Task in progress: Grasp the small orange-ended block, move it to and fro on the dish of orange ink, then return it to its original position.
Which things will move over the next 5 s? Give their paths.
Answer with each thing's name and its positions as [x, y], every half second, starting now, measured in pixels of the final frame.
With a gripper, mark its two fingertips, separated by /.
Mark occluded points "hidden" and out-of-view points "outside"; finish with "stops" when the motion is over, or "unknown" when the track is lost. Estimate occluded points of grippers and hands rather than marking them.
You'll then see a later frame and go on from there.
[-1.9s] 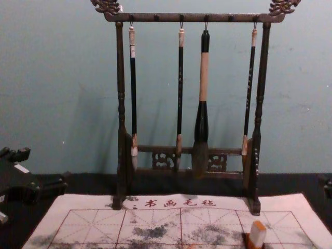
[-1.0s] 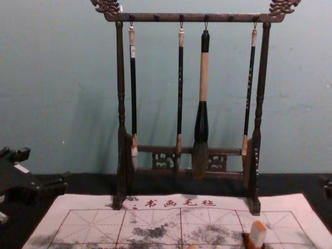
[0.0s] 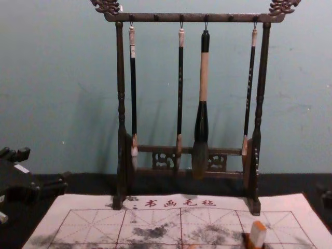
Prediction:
small orange-ended block: [255, 241] [255, 241] [255, 241] [255, 241] [255, 241] [255, 241] [255, 241] [256, 241] [256, 241] [256, 236] [263, 196]
robot's right gripper: [320, 190]/outside [285, 233]/[322, 210] [247, 233]/[284, 209] [239, 230]/[276, 210] [230, 237]/[268, 217] [232, 240]/[269, 220] [232, 240]/[269, 220] [239, 235]/[260, 223] [249, 231]/[255, 228] [250, 228]/[255, 225] [257, 186]/[262, 183]

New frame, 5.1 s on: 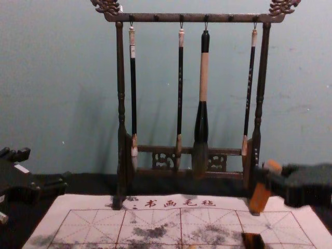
small orange-ended block: [265, 187] [238, 163] [195, 193] [186, 225] [185, 232] [184, 238] [187, 240] [192, 243] [191, 247] [179, 247] [178, 243]
robot's right gripper: [260, 169]/[265, 167] [229, 150]/[233, 147] [187, 180]/[191, 177] [177, 212]/[180, 208] [176, 223]/[179, 219] [175, 228]/[178, 224] [177, 233]/[180, 228] [184, 235]/[187, 230] [183, 242]/[186, 237] [169, 243]/[173, 238] [168, 234]/[171, 230]

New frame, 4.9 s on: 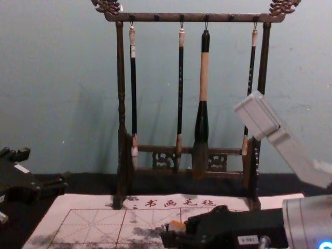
small orange-ended block: [175, 244] [188, 238] [197, 245] [185, 245] [176, 244] [189, 239] [200, 244] [188, 248] [176, 245] [184, 240] [188, 241]
robot's right gripper: [166, 236]/[169, 232] [180, 228]/[183, 224] [188, 238]/[191, 233] [176, 245]/[179, 240] [167, 236]/[170, 231] [181, 230]/[184, 226] [192, 237]/[195, 232] [178, 244]/[182, 239] [167, 238]/[170, 234] [175, 231]/[179, 227] [180, 231]/[183, 227]

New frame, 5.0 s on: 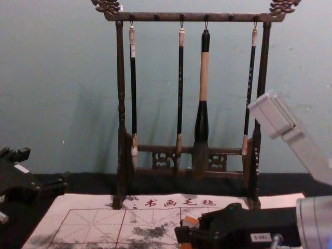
small orange-ended block: [188, 241] [188, 226] [205, 190] [240, 200] [264, 210] [266, 217] [264, 217] [262, 218] [259, 223] [257, 229] [256, 235]
robot's right gripper: [180, 231]/[183, 227] [180, 213]/[183, 209] [197, 176]/[200, 173] [236, 175]/[240, 171] [257, 196]/[262, 192] [259, 202]/[264, 199] [257, 202]/[261, 199] [256, 202]/[260, 199] [252, 207]/[256, 205] [248, 221]/[252, 218] [250, 226]/[254, 223]

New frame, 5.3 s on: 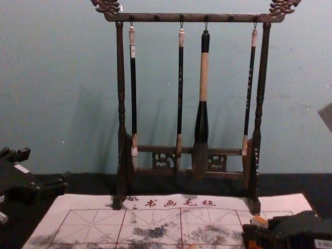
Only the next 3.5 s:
robot's right gripper: [249, 228]/[253, 225] [248, 231]/[252, 228] [246, 232]/[253, 227] [237, 236]/[258, 222] [233, 241]/[264, 218] [255, 170]/[292, 147] [288, 208]/[328, 186] [287, 207]/[328, 185]

